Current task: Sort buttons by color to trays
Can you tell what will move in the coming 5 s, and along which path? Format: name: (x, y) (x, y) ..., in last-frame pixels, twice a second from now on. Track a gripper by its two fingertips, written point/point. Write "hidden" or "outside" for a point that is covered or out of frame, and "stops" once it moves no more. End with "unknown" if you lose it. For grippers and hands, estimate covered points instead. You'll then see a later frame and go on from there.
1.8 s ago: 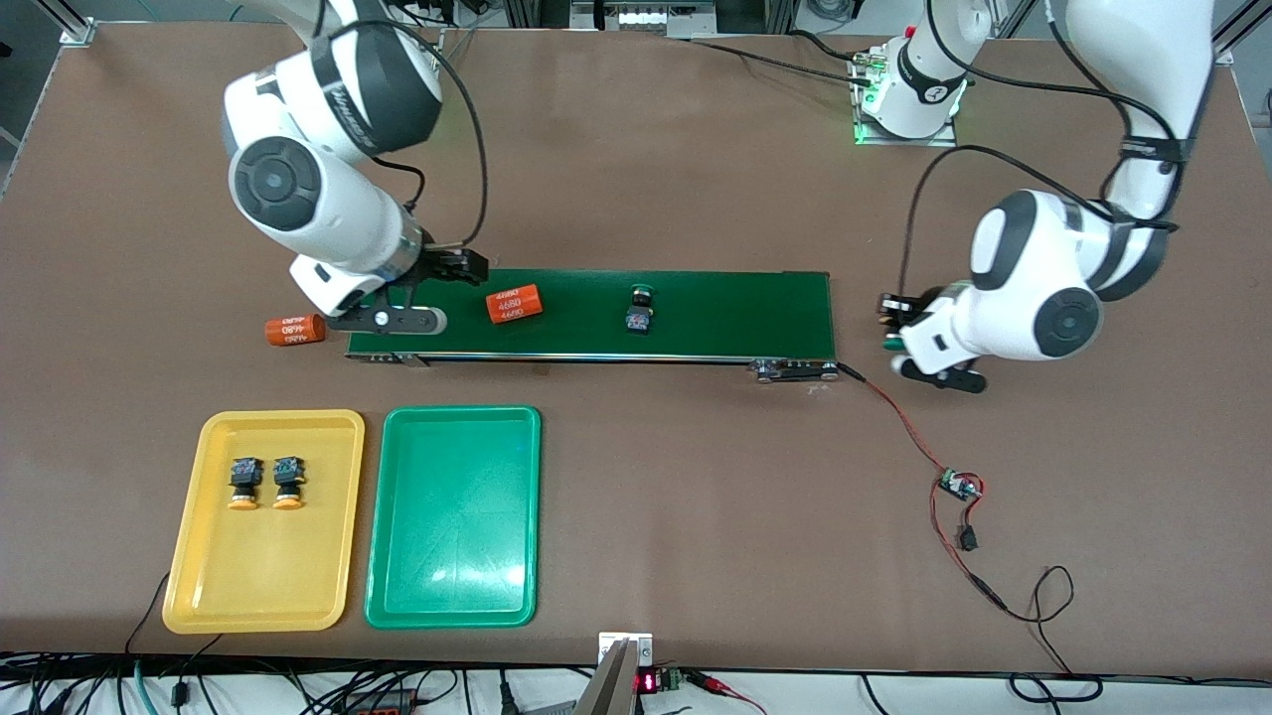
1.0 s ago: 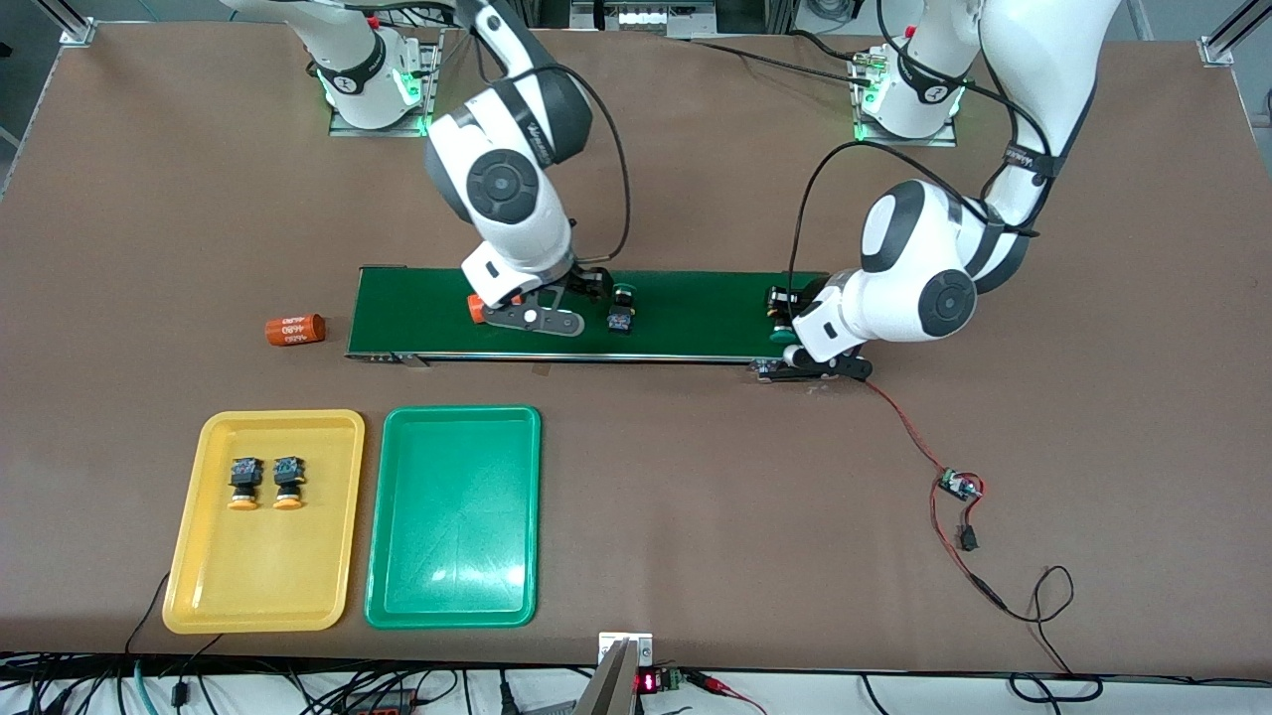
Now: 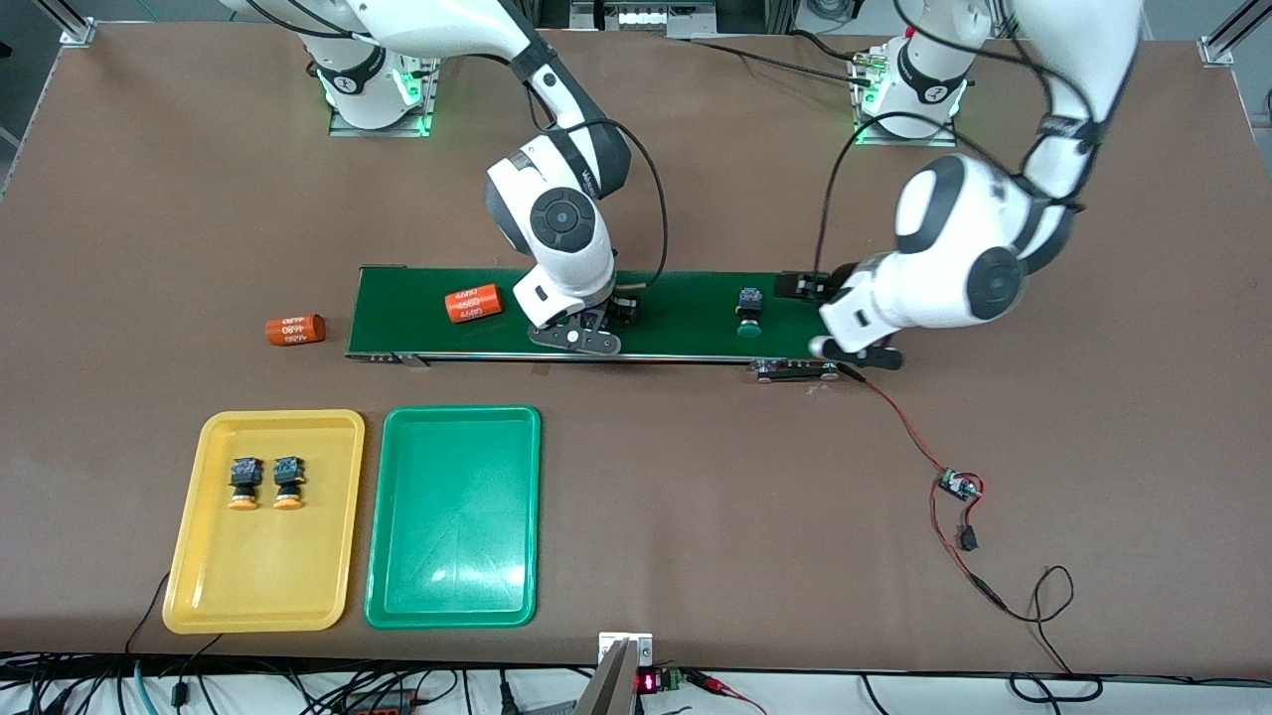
black push button with green cap: (749, 312) (737, 312) (725, 312) (713, 312) (700, 312) (687, 312) (675, 312) (664, 312) (651, 312) (640, 312) hidden
orange cylinder with white print: (473, 304) (460, 303) (447, 302) (436, 302) (425, 302) (417, 302) hidden hidden (374, 302) (365, 302) (351, 300)
robot's left gripper: (779, 290)/(829, 300) (922, 283)/(988, 292) (1018, 226)/(1098, 234) (1065, 233)/(1148, 237) stops
robot's right gripper: (572, 315)/(619, 323) (580, 326)/(603, 330) (546, 355)/(570, 362) (403, 442)/(428, 452) (399, 499)/(423, 505) (385, 517)/(422, 524) (404, 477)/(462, 483) (464, 390)/(525, 389) (520, 340)/(582, 344) (565, 298)/(623, 304) (590, 297)/(644, 303)

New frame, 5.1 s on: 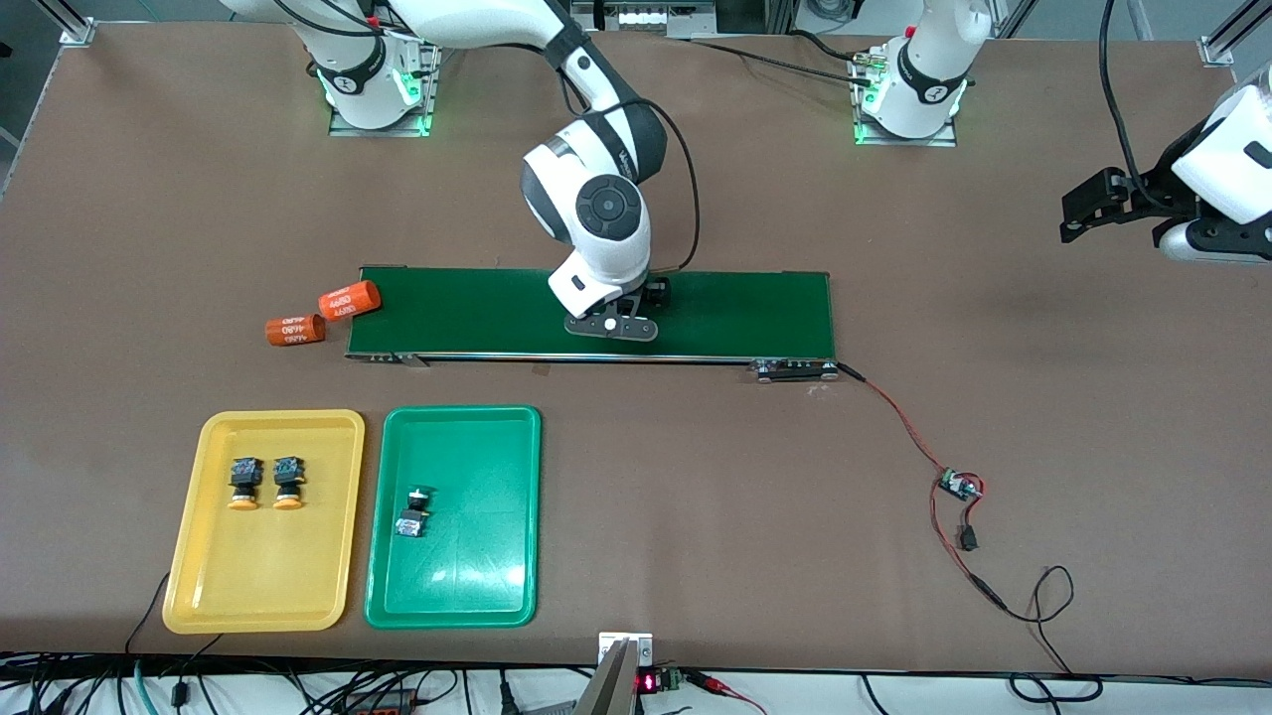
orange cylinder with white print: (348, 300) (320, 354) (336, 375) (342, 383) (342, 383) hidden (342, 383) stops
robot's right gripper: (592, 300)/(646, 306) (598, 325)/(627, 330) (600, 345)/(619, 349) (510, 413)/(529, 416) (480, 477)/(500, 478) (437, 492)/(477, 494) (369, 462)/(433, 467) (287, 443)/(356, 454) (69, 375)/(140, 388) outside/(51, 292) (21, 259)/(101, 268)

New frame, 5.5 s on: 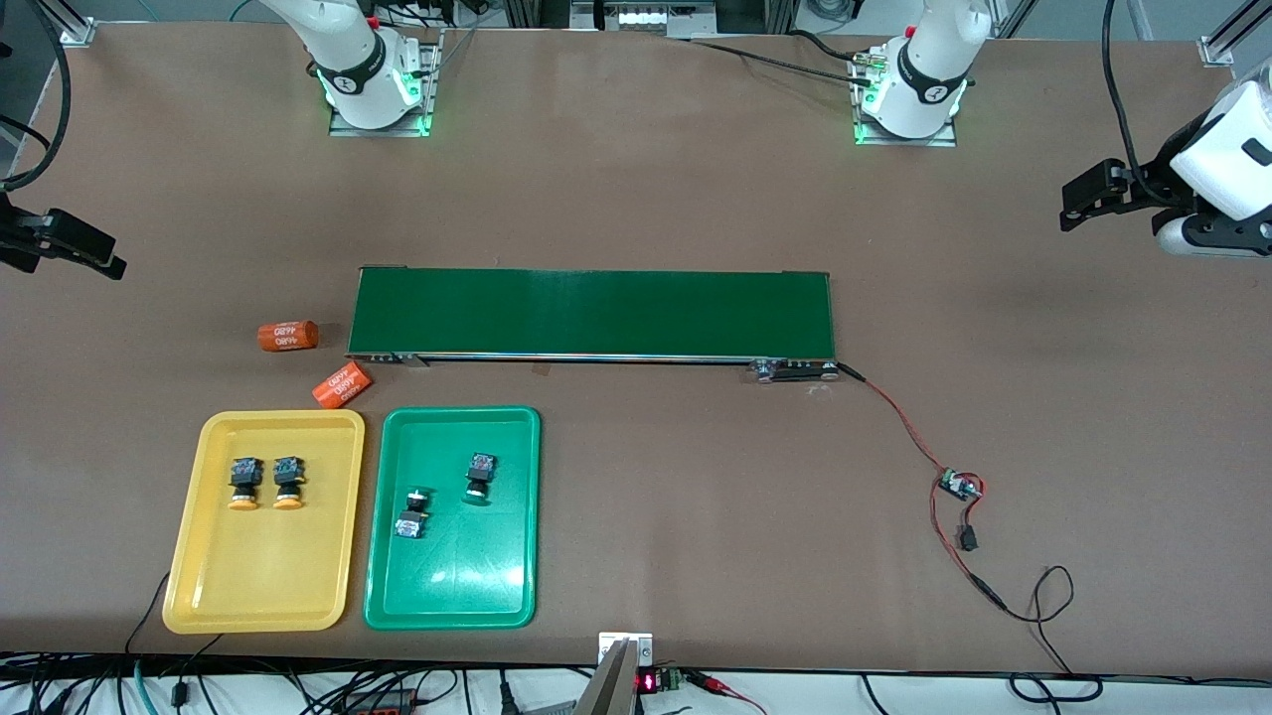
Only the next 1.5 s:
robot's right gripper: (38, 265)/(118, 272) (26, 262)/(109, 271) (22, 233)/(104, 241) (31, 235)/(111, 242)

